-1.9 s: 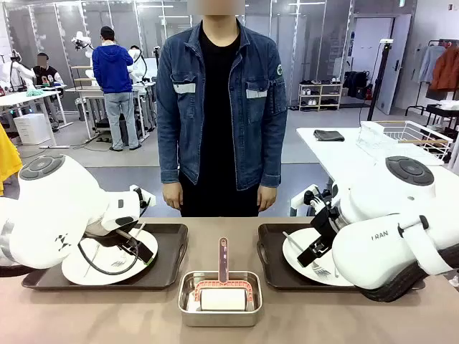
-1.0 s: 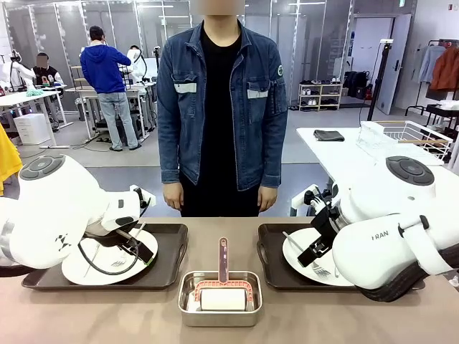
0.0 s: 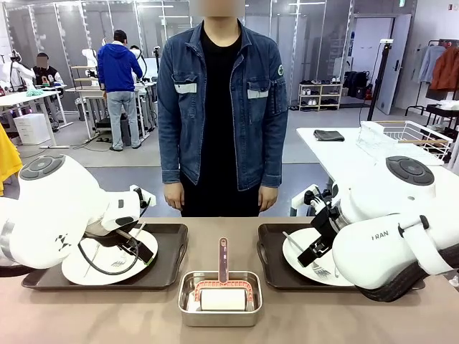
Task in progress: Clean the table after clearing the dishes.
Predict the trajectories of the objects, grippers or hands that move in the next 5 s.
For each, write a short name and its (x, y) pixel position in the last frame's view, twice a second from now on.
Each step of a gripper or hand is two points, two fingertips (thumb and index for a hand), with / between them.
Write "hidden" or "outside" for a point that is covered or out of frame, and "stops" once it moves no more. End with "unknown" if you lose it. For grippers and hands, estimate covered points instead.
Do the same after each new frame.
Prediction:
dark brown tray: (338, 257) (338, 257) (338, 257) (338, 257) (338, 257) (338, 257) (338, 257) (338, 257) (334, 255) (320, 231) (305, 185)
white plate: (331, 257) (331, 257) (331, 257) (331, 257) (331, 257) (331, 257) (331, 257) (331, 257) (328, 254) (316, 229) (305, 183)
silver fork: (307, 255) (307, 255) (307, 255) (307, 255) (307, 255) (307, 255) (307, 255) (307, 255) (305, 254) (295, 230) (292, 188)
silver knife: (344, 253) (344, 253) (344, 253) (344, 253) (344, 253) (344, 253) (344, 253) (344, 253) (342, 252) (329, 226) (312, 180)
hand on the left: (183, 205)/(180, 211) (183, 205)/(180, 211) (184, 205)/(181, 211) (183, 205)/(180, 210) (183, 205)/(180, 210) (193, 207)/(191, 213) (209, 209)/(208, 215) (236, 223)/(237, 234) (254, 229)/(251, 250) (253, 210)/(251, 237) (263, 173)/(271, 202)
hand on the right: (258, 205)/(261, 211) (258, 205)/(261, 211) (259, 205)/(261, 211) (259, 204)/(260, 211) (258, 204)/(260, 210) (279, 203)/(283, 210) (316, 204)/(322, 213) (383, 223)/(391, 234) (397, 228)/(399, 247) (375, 196)/(376, 217) (332, 147)/(331, 164)
robot's left gripper: (148, 264)/(126, 248) (170, 259)/(150, 253) (120, 216)/(126, 235) (20, 222)/(40, 246) outside outside stops
robot's right gripper: (326, 245)/(303, 262) (316, 237)/(295, 243) (341, 227)/(331, 210) (444, 237)/(445, 206) outside outside outside outside outside outside outside

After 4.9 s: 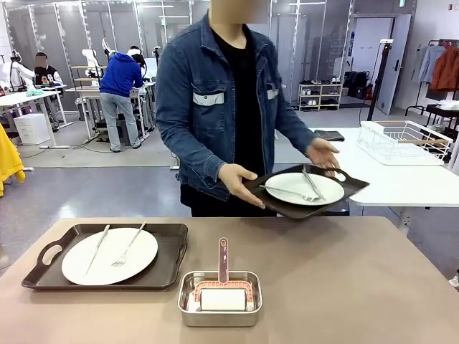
dark brown tray: (306, 191) (304, 165) (317, 159) (333, 154) (342, 152) (344, 152) (344, 152) (344, 152) hidden hidden hidden
white plate: (305, 188) (304, 163) (317, 157) hidden hidden (341, 150) (341, 150) (341, 150) hidden hidden hidden
silver fork: (290, 193) (298, 168) hidden hidden hidden hidden (340, 152) hidden (340, 103) (339, 108) (339, 109)
silver knife: (313, 185) (305, 159) hidden hidden hidden hidden (344, 148) (344, 148) hidden hidden hidden
dark gray cloth: (328, 135) (328, 135) hidden hidden hidden hidden hidden hidden (347, 101) (341, 111) (338, 114)
hand on the left: (256, 176)/(264, 207) (293, 159)/(301, 181) outside outside outside outside (349, 148)/(344, 153) outside (333, 101)/(337, 105) (334, 109)/(336, 115) (333, 109)/(334, 115)
hand on the right: (338, 151)/(337, 169) (308, 132)/(307, 145) (304, 128)/(305, 137) outside outside outside outside outside (334, 100)/(346, 105) (329, 104)/(341, 110) (329, 105)/(339, 110)
robot's right gripper: outside (418, 175)/(411, 146) (318, 165)/(302, 147) (266, 211)/(246, 213) (259, 216)/(242, 222) (260, 215)/(242, 220) (253, 212)/(242, 222) (237, 216)/(232, 223) (224, 230)/(224, 237) (226, 245)/(228, 248) (225, 256)/(227, 258)

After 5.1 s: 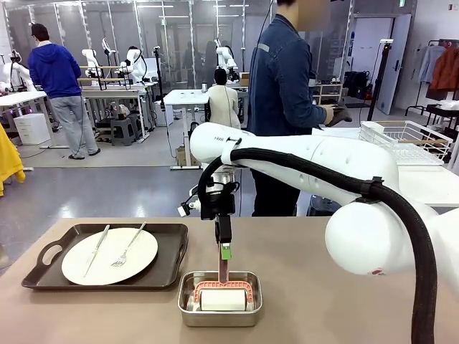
pink lint roller: (224, 282) (224, 282) (223, 279) (233, 247) (276, 205) (288, 237) (296, 246) (293, 245) (290, 247) (286, 254) (286, 259)
silver fork: (339, 110) (356, 113) (368, 120) hidden (381, 125) hidden hidden hidden hidden hidden hidden
silver knife: hidden hidden hidden hidden (344, 148) (344, 146) (356, 125) (347, 118) (342, 114) (340, 111) (343, 110)
dark gray cloth: (338, 115) (333, 116) (319, 115) hidden hidden hidden (321, 127) (331, 122) (336, 119) (335, 116) (332, 114)
hand on the left: (333, 108)/(334, 114) (354, 109)/(354, 116) (376, 104)/(376, 112) outside (337, 145)/(332, 148) (344, 143)/(340, 149) (358, 121)/(359, 127) (344, 115)/(345, 120) (336, 110)/(337, 115) (335, 108)/(336, 113) (339, 105)/(340, 110)
robot's right gripper: (225, 259)/(227, 260) (225, 262)/(226, 263) (224, 260)/(224, 260) (235, 229)/(233, 229) (286, 187)/(281, 185) (305, 223)/(299, 218) (316, 240)/(309, 235) (308, 236)/(302, 232) (307, 240)/(301, 236) (302, 247)/(297, 242) (301, 252)/(296, 247)

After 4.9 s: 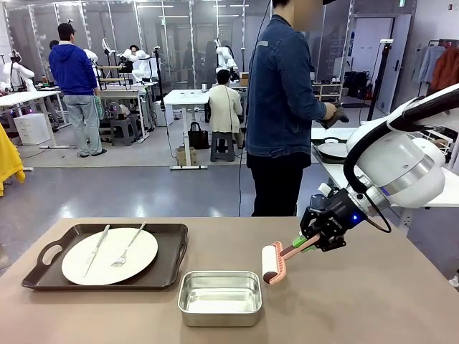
pink lint roller: (283, 259) (302, 262) (324, 264) (356, 264) (389, 263) (411, 259) (417, 250) (416, 239) (406, 226) (396, 213) (341, 202)
white plate: (341, 150) (341, 150) (341, 150) (341, 150) (341, 150) (340, 146) (339, 135) (341, 129) (346, 129) (352, 129) (354, 130)
silver knife: (339, 110) (360, 109) (378, 110) (382, 114) (386, 119) (389, 122) stops
dark gray cloth: (334, 115) (325, 113) (318, 113) (320, 114) (322, 115) (329, 117) (344, 121) (350, 122) (344, 121) (338, 119) (334, 118)
hand on the left: (334, 106)/(335, 111) (359, 101)/(360, 108) (377, 101)/(378, 109) (367, 119)/(366, 126) (356, 136)/(353, 144) (347, 143)/(343, 150) (339, 133)/(337, 140) (336, 127)/(336, 133) (341, 127)/(342, 133) (346, 126)/(348, 133) (349, 126)/(352, 133)
hand on the right: outside outside outside outside outside outside outside (336, 118)/(344, 122) (332, 116)/(339, 121) (328, 114)/(334, 119) (326, 113)/(331, 118)
robot's right gripper: (301, 250)/(295, 245) (313, 255)/(308, 251) (340, 254)/(335, 250) (369, 250)/(363, 247) (398, 245)/(390, 243) (428, 243)/(419, 242) (436, 222)/(427, 221) (433, 229)/(424, 228) (433, 228)/(424, 227) (432, 225)/(423, 225) (352, 163)/(347, 167)

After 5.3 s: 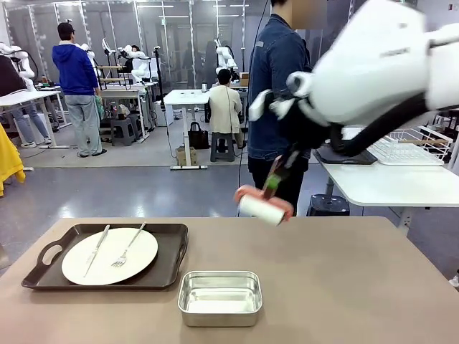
pink lint roller: (267, 199) (226, 237) (224, 236) (223, 250) (223, 264) (221, 274) stops
white plate: (353, 131) hidden (419, 125) (420, 127) stops
hand on the left: outside outside outside outside outside (292, 175)/(287, 180) (309, 170)/(304, 176) (307, 171)/(301, 177) (276, 179)/(271, 184) (205, 194)/(203, 200) (181, 202)/(179, 208)
hand on the right: outside outside outside outside outside outside outside outside outside (283, 178)/(282, 185) (272, 196)/(272, 202)
robot's right gripper: (278, 176)/(276, 181) (227, 217)/(226, 223) (226, 215)/(225, 221) (216, 238)/(215, 243) (222, 244)/(222, 248) (222, 254)/(221, 259) (221, 254)/(220, 258) (222, 253)/(222, 257) (222, 244)/(221, 258) (223, 241)/(221, 258) (223, 239)/(222, 256)

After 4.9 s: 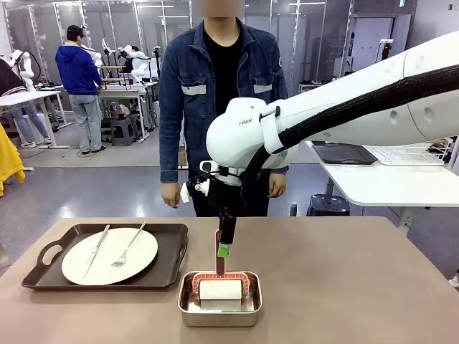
dark brown tray: (109, 257) (109, 257) (109, 257) (109, 257) (109, 257) (109, 257) (109, 257) (109, 257) (109, 257) (131, 243) (158, 226)
white plate: (110, 256) (110, 256) (110, 256) (110, 256) (110, 256) (110, 256) (110, 256) (110, 256) (110, 256) (130, 242) (156, 225)
silver fork: (129, 246) (129, 246) (129, 246) (129, 246) (129, 246) (129, 246) (129, 246) (129, 246) (129, 246) (147, 233) (170, 218)
silver knife: (97, 250) (97, 250) (97, 250) (97, 250) (97, 250) (97, 250) (97, 250) (97, 250) (97, 250) (117, 238) (142, 222)
hand on the left: (178, 202)/(176, 208) (194, 201)/(191, 207) (199, 213)/(196, 218) (174, 214)/(171, 219) (177, 213)/(174, 218) (181, 213)/(177, 218) (155, 214)/(149, 218) (110, 214)/(100, 218) (66, 214)/(51, 218) (77, 209)/(65, 216) (103, 203)/(95, 214)
hand on the right: (271, 192)/(271, 198) (275, 211)/(276, 216) (279, 211)/(281, 217) (263, 213)/(267, 218) (263, 213)/(267, 218) (263, 213)/(267, 218) (250, 215)/(254, 223) (229, 220)/(232, 231) (207, 224)/(211, 238) (212, 215)/(215, 229) (223, 202)/(226, 214)
robot's right gripper: (223, 238)/(222, 255) (223, 239)/(222, 256) (223, 239)/(222, 256) (229, 222)/(223, 231) (266, 222)/(262, 209) (366, 234)/(387, 213) outside outside outside stops

